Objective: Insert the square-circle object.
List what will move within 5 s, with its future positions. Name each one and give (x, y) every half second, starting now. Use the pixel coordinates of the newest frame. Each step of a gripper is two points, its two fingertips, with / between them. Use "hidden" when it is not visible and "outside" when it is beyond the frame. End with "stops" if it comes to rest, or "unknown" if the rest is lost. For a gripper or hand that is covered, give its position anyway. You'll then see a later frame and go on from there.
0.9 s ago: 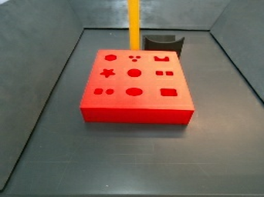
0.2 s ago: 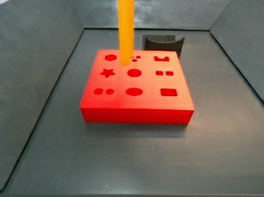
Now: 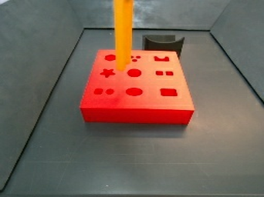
yellow two-pronged peg: (123, 25) (118, 35) (109, 40) (103, 42) (100, 44) (99, 44) (97, 46) (96, 46) (98, 46) (97, 53) (96, 57)
gripper: outside (127, 18)/(111, 11) (113, 27)/(105, 18) (101, 28)/(97, 21) (95, 28)/(100, 21) (95, 28)/(101, 21) (91, 35)/(96, 25) (85, 35)/(89, 26) (94, 32)/(97, 23) (91, 42)/(95, 33) (91, 44)/(95, 35)

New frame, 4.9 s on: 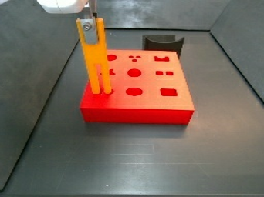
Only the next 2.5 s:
yellow two-pronged peg: (96, 57) (97, 56) (98, 56) (100, 62) (101, 71) (103, 78)
gripper: (91, 44)/(95, 35) (92, 44)/(96, 35) (94, 44)/(97, 35) (94, 51)/(98, 42) (97, 60)/(101, 51) (99, 70)/(104, 60)

